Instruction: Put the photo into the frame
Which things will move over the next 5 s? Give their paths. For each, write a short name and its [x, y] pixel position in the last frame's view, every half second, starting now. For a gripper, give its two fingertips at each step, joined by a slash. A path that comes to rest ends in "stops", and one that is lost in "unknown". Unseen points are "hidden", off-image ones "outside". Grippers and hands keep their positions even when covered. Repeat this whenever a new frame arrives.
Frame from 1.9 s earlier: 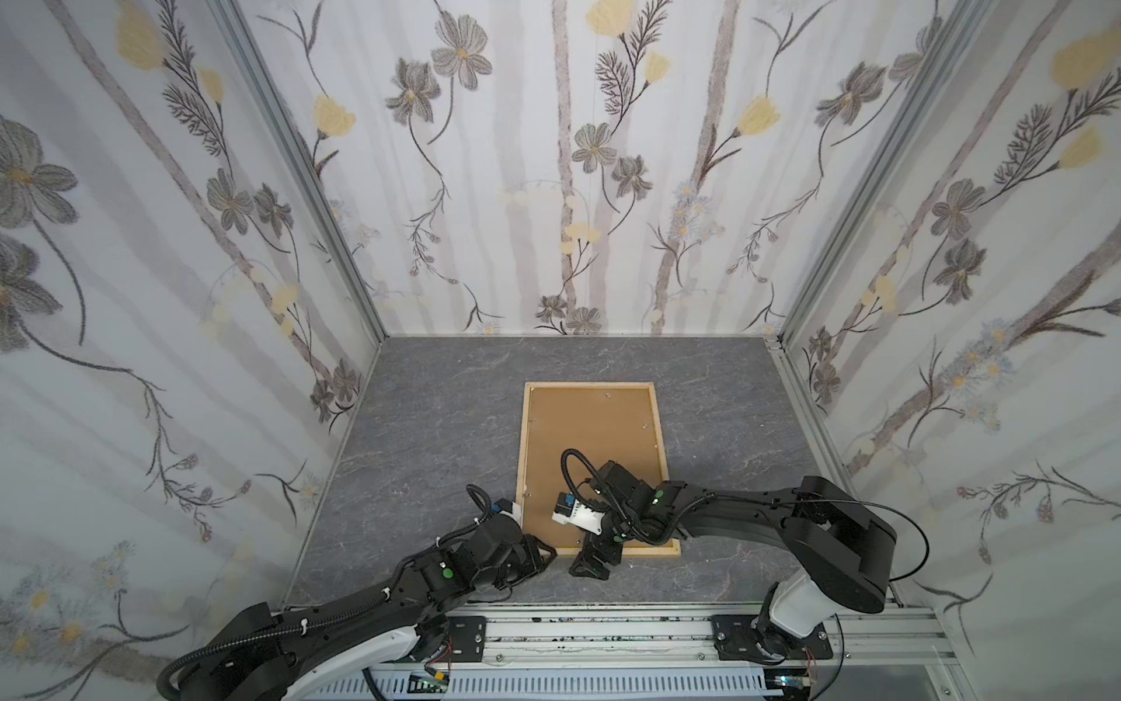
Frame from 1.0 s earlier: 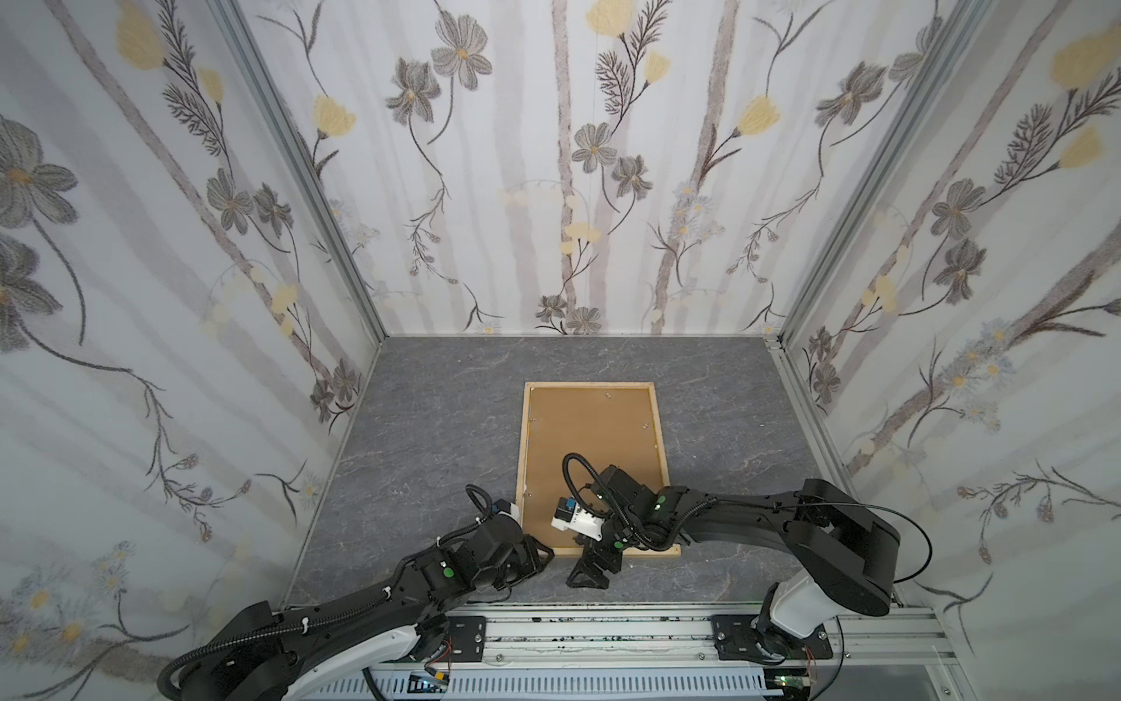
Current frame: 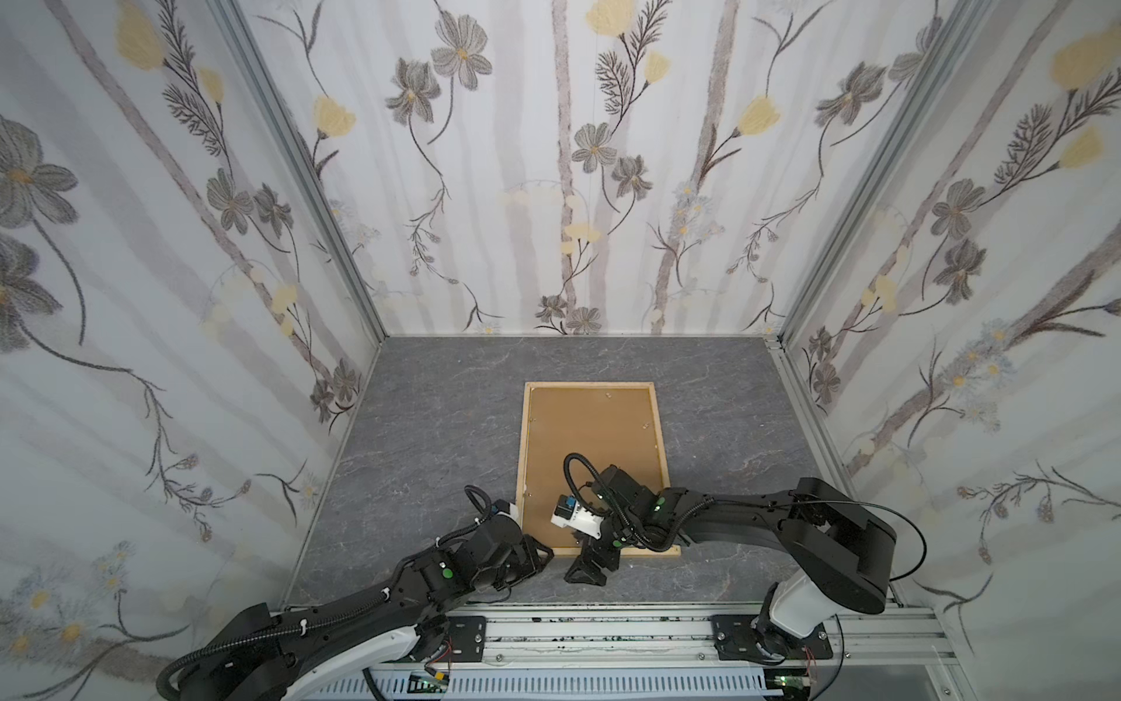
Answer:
robot's left gripper: [541, 560]/[552, 553] [541, 559]/[552, 553] [541, 559]/[551, 552] [540, 558]/[551, 552] [539, 558]/[550, 552] [539, 559]/[549, 553] [537, 561]/[548, 555] [537, 561]/[547, 554] [538, 552]/[550, 544] [570, 522]/[589, 515] [619, 505]/[634, 502]
robot's right gripper: [568, 581]/[577, 542] [573, 580]/[584, 541] [572, 578]/[585, 540] [568, 577]/[579, 540] [570, 578]/[581, 540] [571, 581]/[583, 545] [563, 588]/[571, 552] [569, 569]/[579, 537] [574, 552]/[586, 522] [661, 457]/[696, 460] [668, 475]/[682, 477]

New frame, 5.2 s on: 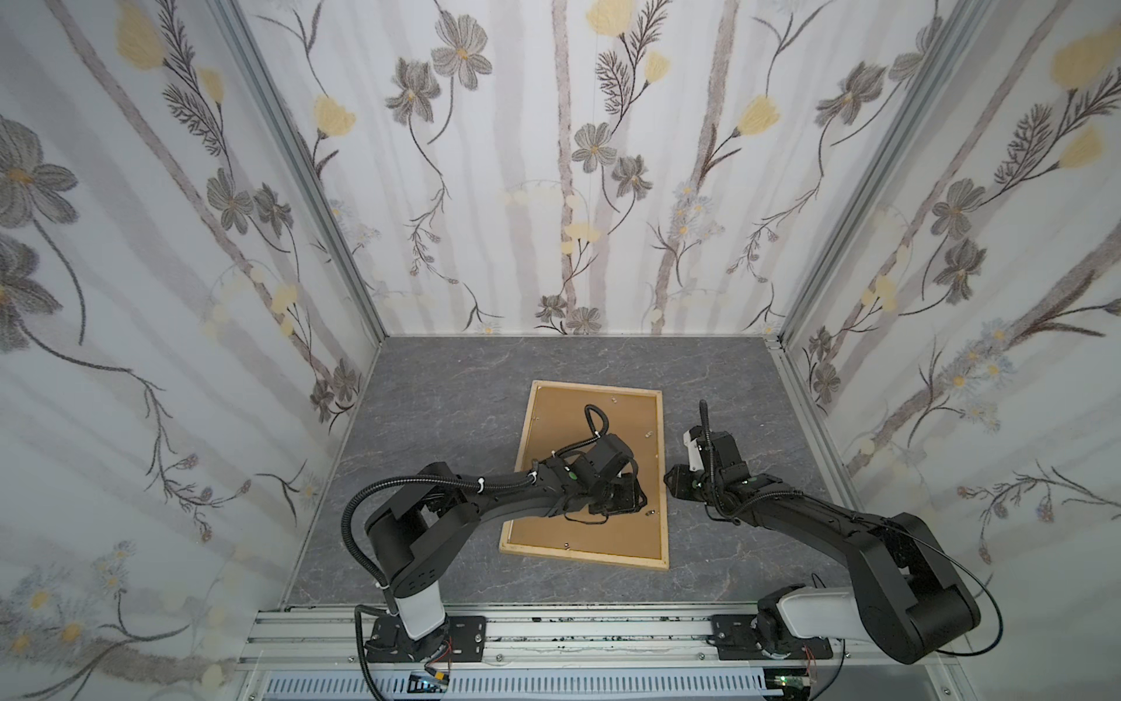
robot's left gripper: [631, 504]/[647, 502] [642, 512]/[657, 511] [649, 512]/[663, 511] [660, 519]/[673, 518] [658, 518]/[674, 518] [635, 470]/[659, 467] [638, 426]/[659, 424] [639, 431]/[658, 429] [646, 434]/[663, 433] [654, 436]/[670, 436] [662, 439]/[677, 438]
robot's right gripper: [664, 479]/[678, 481] [661, 482]/[671, 484] [659, 483]/[669, 485] [659, 487]/[668, 489] [659, 488]/[669, 489] [662, 469]/[676, 470] [671, 464]/[681, 466] [665, 454]/[675, 456] stops

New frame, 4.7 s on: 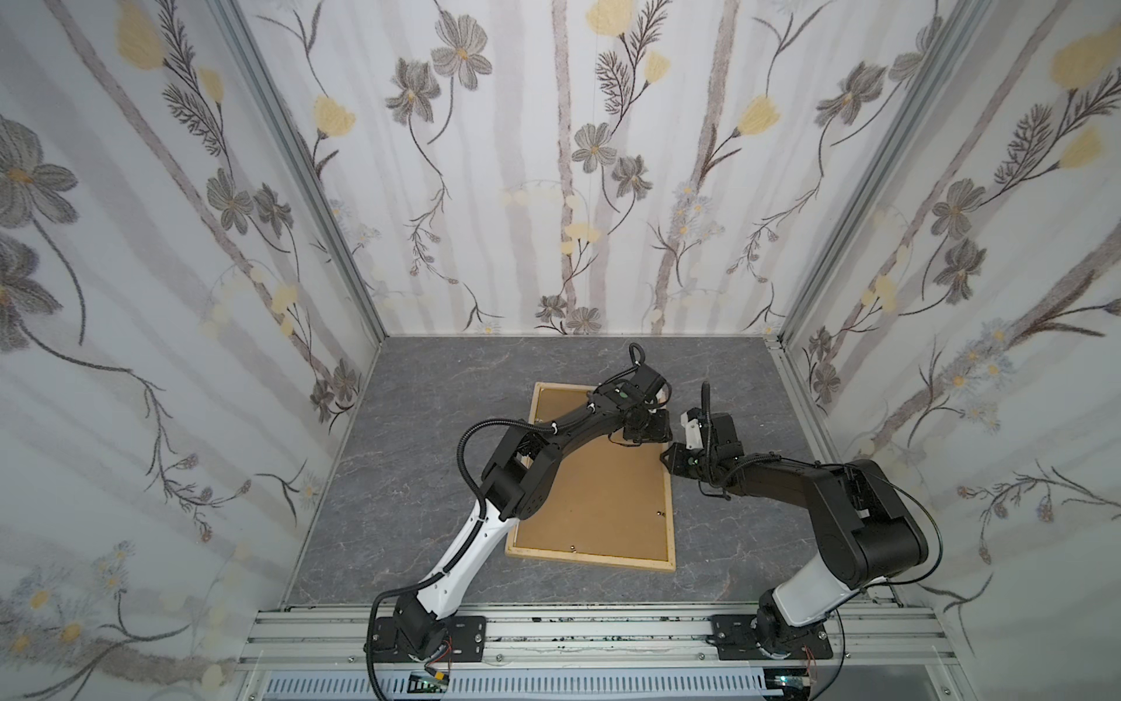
robot's left gripper: [659, 439]/[674, 438] [663, 439]/[678, 437] [639, 405]/[662, 401] [584, 364]/[599, 360] [547, 375]/[560, 370] [520, 400]/[532, 395] [525, 408]/[536, 402] [530, 415]/[540, 411] stops
robot's right gripper: [662, 458]/[669, 460] [661, 459]/[668, 460] [664, 429]/[685, 433] [655, 414]/[673, 417] [624, 401]/[643, 403] [612, 402]/[630, 404] [609, 399]/[626, 401] [598, 400]/[614, 402] [593, 391]/[608, 394] [593, 392]/[613, 390] [594, 400]/[613, 398]

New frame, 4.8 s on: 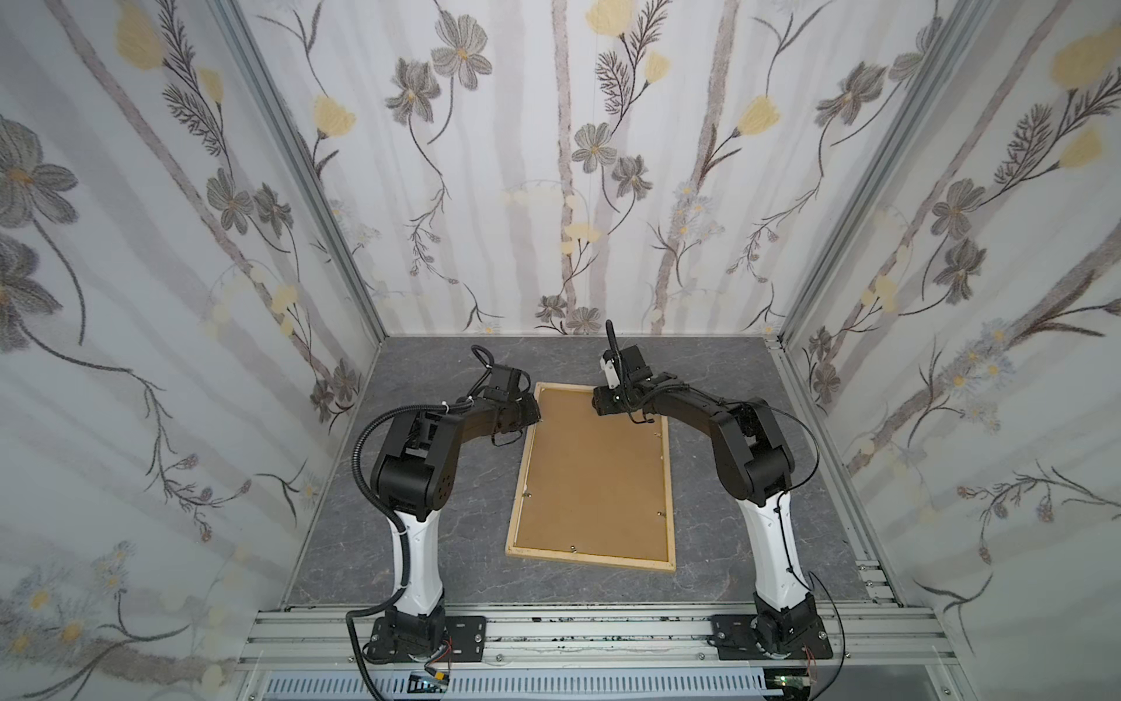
robot's left gripper: [531, 418]/[539, 415] [531, 418]/[539, 415] [531, 418]/[538, 415] [521, 425]/[540, 415] [499, 428]/[521, 414] [493, 495]/[516, 478] [488, 516]/[510, 498] [487, 526]/[510, 506] [489, 531]/[513, 511] [501, 537]/[525, 519] [521, 540]/[545, 526]
robot's right gripper: [594, 402]/[614, 399] [594, 399]/[613, 396] [595, 397]/[614, 393] [582, 364]/[606, 359] [575, 387]/[601, 384] [536, 420]/[565, 415] [505, 438]/[531, 434] [505, 450]/[529, 446] [516, 453]/[538, 449] stops

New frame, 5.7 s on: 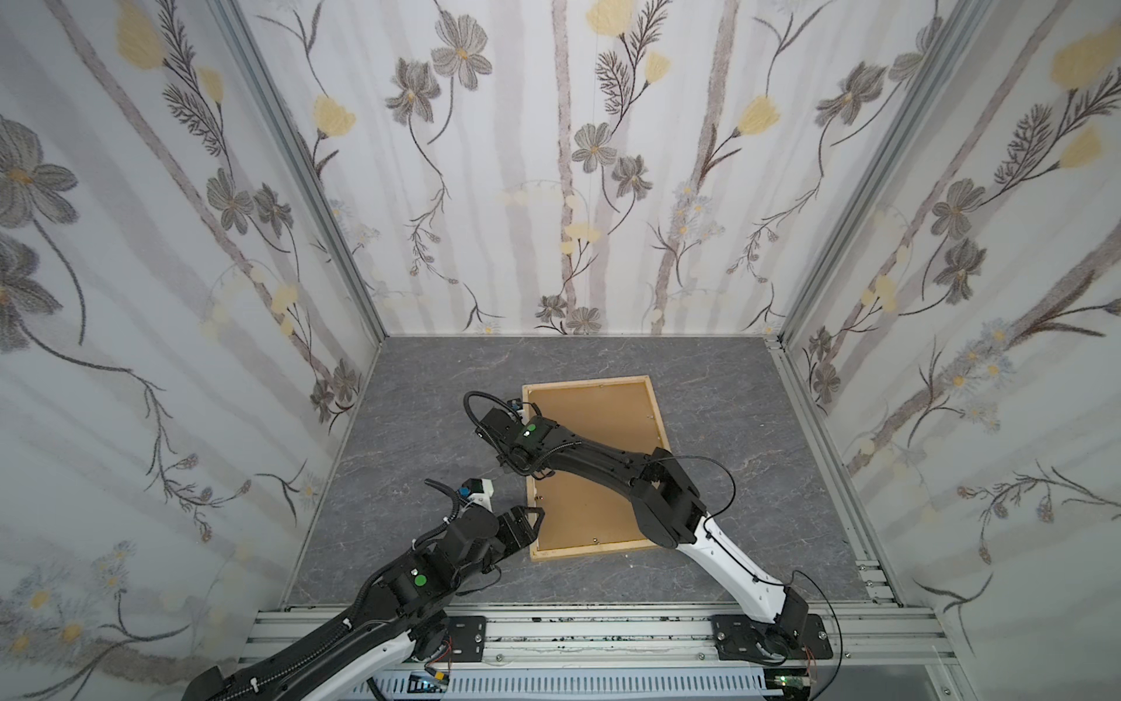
robot's left gripper: [518, 528]/[543, 513] [516, 538]/[543, 523] [518, 535]/[542, 519] [522, 530]/[546, 512] [527, 523]/[550, 506] [534, 516]/[551, 503] [541, 510]/[544, 507] [539, 507]/[543, 503] stops

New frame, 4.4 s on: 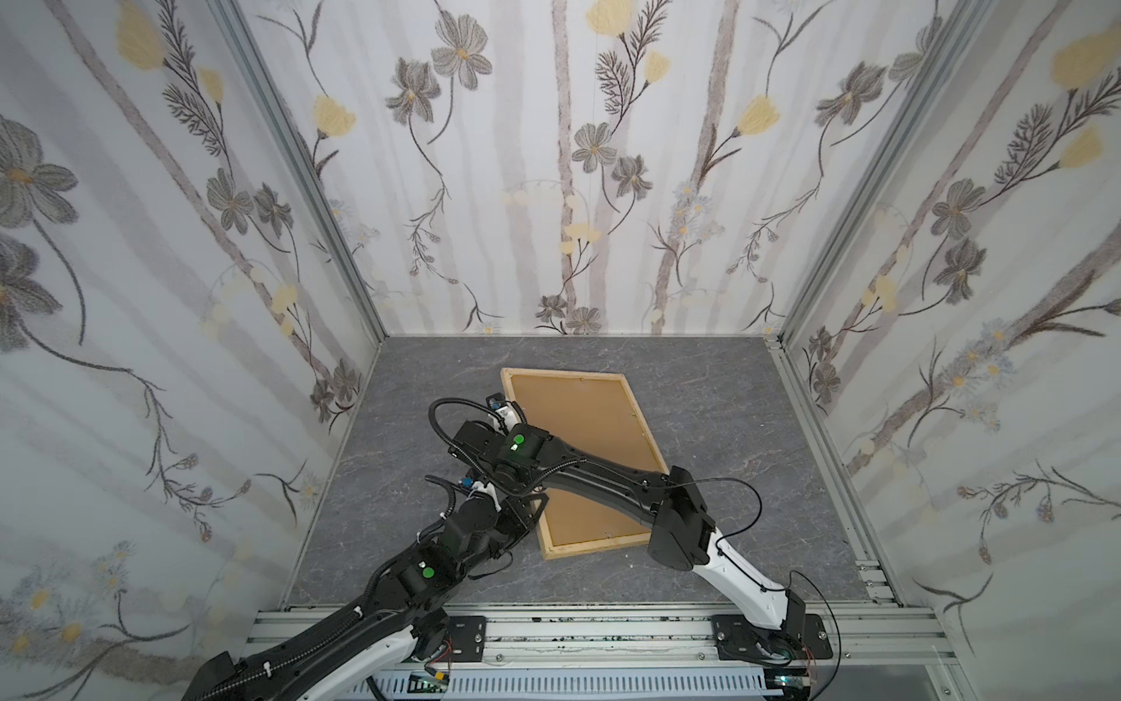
wooden picture frame: [587, 454] [588, 454] [589, 454] [590, 449] [588, 443] [584, 437] [581, 430] [577, 428] [576, 423] [586, 419] [592, 420]
robot's left gripper: [542, 502]/[545, 498] [543, 499]/[547, 496] [540, 501]/[550, 492] [537, 502]/[554, 488] [533, 498]/[551, 484] [529, 492]/[547, 480] [522, 491]/[541, 478] stops
robot's right gripper: [516, 442]/[535, 434] [522, 440]/[530, 437] [521, 440]/[530, 436] [523, 433]/[532, 429] [528, 416]/[538, 413] [533, 401]/[543, 398] [532, 394]/[543, 392] [538, 388]/[548, 386] [552, 375]/[560, 375] [571, 363]/[578, 364] [595, 355]/[602, 356]

